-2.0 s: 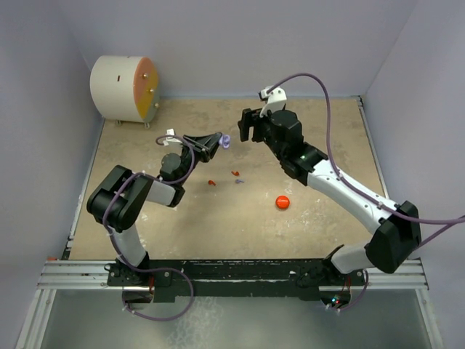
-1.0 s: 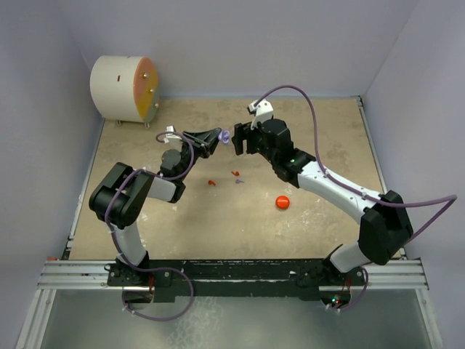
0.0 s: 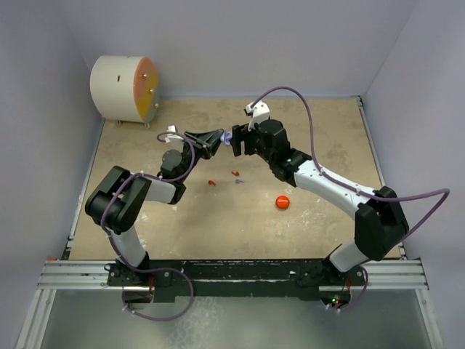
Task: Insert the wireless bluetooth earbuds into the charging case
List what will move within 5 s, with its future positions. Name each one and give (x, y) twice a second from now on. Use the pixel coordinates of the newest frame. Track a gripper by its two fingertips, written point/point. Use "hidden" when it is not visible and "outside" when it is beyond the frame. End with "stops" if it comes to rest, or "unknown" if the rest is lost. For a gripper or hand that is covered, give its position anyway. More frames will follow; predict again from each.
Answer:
purple charging case: (227, 137) (227, 139) (227, 140) (227, 140) (227, 141) (227, 142) (227, 142) (228, 142) (228, 142) (229, 142) (208, 147)
robot's left gripper: (224, 133)/(223, 130) (225, 134)/(224, 131) (225, 135)/(224, 132) (224, 135)/(224, 132) (224, 137)/(224, 134) (226, 138)/(226, 135) (226, 138)/(225, 135) (226, 137)/(225, 134) (226, 138)/(225, 135) (227, 137)/(227, 134) (204, 143)/(203, 140)
robot's right gripper: (231, 140)/(250, 133) (231, 140)/(250, 133) (231, 140)/(250, 133) (230, 140)/(249, 133) (230, 140)/(248, 133) (229, 140)/(248, 133) (229, 138)/(248, 131) (228, 138)/(247, 131) (228, 137)/(247, 130) (228, 135)/(247, 127) (236, 148)/(251, 142)

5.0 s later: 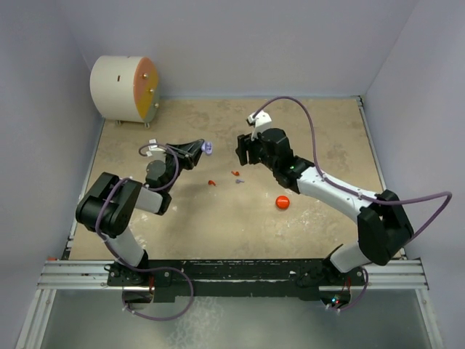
purple charging case: (207, 148) (207, 154) (207, 155) stops
robot's left gripper: (204, 143)/(203, 140) (204, 150)/(203, 147) (204, 151)/(203, 148) stops
robot's right gripper: (236, 150)/(251, 143) (237, 173)/(253, 166) (232, 180)/(246, 172) (229, 184)/(243, 175) (229, 187)/(242, 178) (228, 188)/(240, 180) (225, 190)/(238, 182) (232, 185)/(243, 179) (231, 184)/(240, 179) stops

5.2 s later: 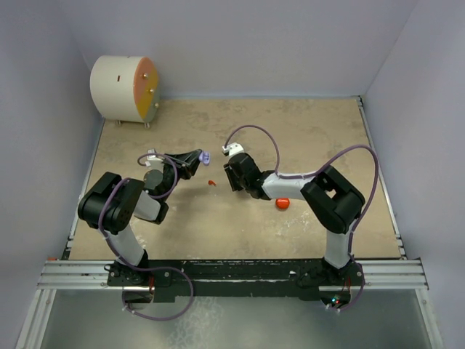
purple charging case: (204, 158) (204, 158) (204, 158) (204, 157) (205, 149) (215, 150) (221, 156) (224, 165) (227, 170) (230, 173) (231, 173)
robot's left gripper: (202, 153)/(201, 150) (201, 153)/(200, 150) (201, 153)/(200, 150) (201, 153)/(200, 150) (202, 144)/(201, 141) (212, 145)/(211, 142) (218, 153)/(216, 149) (221, 161)/(219, 157) (226, 169)/(224, 165) (228, 170)/(226, 166) (231, 170)/(229, 166)
robot's right gripper: (231, 182)/(237, 179) (232, 181)/(236, 179) (233, 180)/(235, 180) (232, 176)/(234, 175) (231, 143)/(234, 141) (235, 147)/(237, 145) (237, 155)/(239, 153) (236, 174)/(238, 172) (234, 173)/(236, 172) (232, 168)/(233, 166) (230, 167)/(232, 165)

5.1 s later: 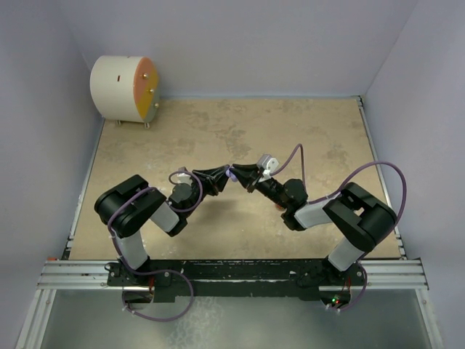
purple charging case: (232, 173) (232, 173) (232, 172) (232, 172) (233, 170) (234, 168) (233, 165) (227, 153) (226, 139) (228, 135) (230, 135)
purple earbud: (230, 169) (230, 169) (230, 168) (231, 169) (233, 168) (234, 167) (235, 164) (228, 153) (228, 139) (229, 134) (232, 134)
robot's left gripper: (231, 169)/(229, 166) (231, 168)/(229, 164) (231, 168)/(229, 164) (231, 168)/(229, 164) (232, 166)/(230, 162) (232, 166)/(230, 162) (233, 162)/(230, 158) (220, 151)/(218, 148) (223, 134)/(221, 130) (222, 130)/(221, 126) (227, 132)/(226, 128)
robot's right gripper: (230, 167)/(231, 165) (229, 167)/(231, 165) (230, 167)/(231, 165) (231, 167)/(233, 165) (233, 169)/(234, 167) (232, 170)/(235, 166) (232, 174)/(241, 162) (257, 139)/(276, 127) (241, 146)/(260, 137) (233, 151)/(253, 140) (226, 143)/(246, 133)

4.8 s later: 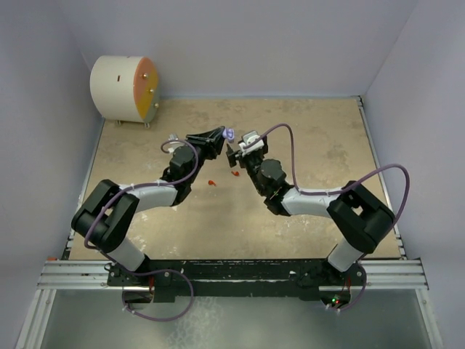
purple charging case: (229, 135) (233, 135) (234, 140) (234, 142) (238, 144) (246, 145) (255, 146) (256, 147) (254, 150) stops
robot's left gripper: (225, 131)/(223, 127) (230, 133)/(228, 129) (230, 138)/(229, 134) (230, 141)/(228, 137) (234, 145)/(233, 141) (248, 139)/(249, 135) (252, 142)/(254, 139) (253, 144)/(256, 141) (249, 144)/(254, 138) (235, 144)/(240, 136) (224, 124)/(229, 116)
robot's right gripper: (227, 144)/(248, 134) (227, 144)/(248, 135) (233, 142)/(256, 134) (239, 141)/(263, 136) (256, 137)/(281, 137) (267, 125)/(294, 126) (264, 138)/(288, 137) (261, 165)/(282, 167) (264, 179)/(285, 184) (268, 195)/(289, 201) (270, 199)/(292, 206)

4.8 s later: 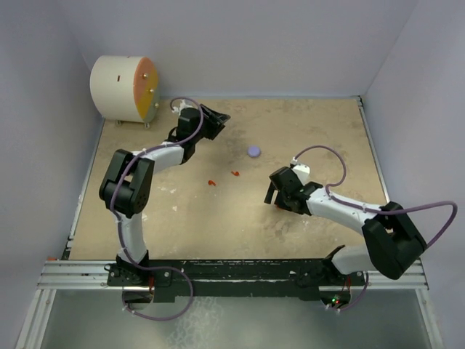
orange charging case: (282, 202) hidden hidden hidden (227, 153) (226, 158) (225, 163) (225, 165) (225, 168) stops
robot's left gripper: (224, 126)/(229, 118) (222, 129)/(227, 121) (219, 131)/(224, 122) (217, 138)/(220, 131) (204, 151)/(206, 145) (199, 155)/(201, 150) (211, 158)/(214, 154) (215, 161)/(219, 157) (217, 165)/(221, 161) (218, 166)/(223, 163) (219, 168)/(223, 165)
robot's right gripper: (270, 199)/(292, 206) (271, 200)/(291, 206) (275, 201)/(283, 204) (252, 172)/(263, 173) (228, 160)/(238, 157) (222, 163)/(231, 158) (220, 170)/(228, 165) (220, 174)/(227, 167) stops

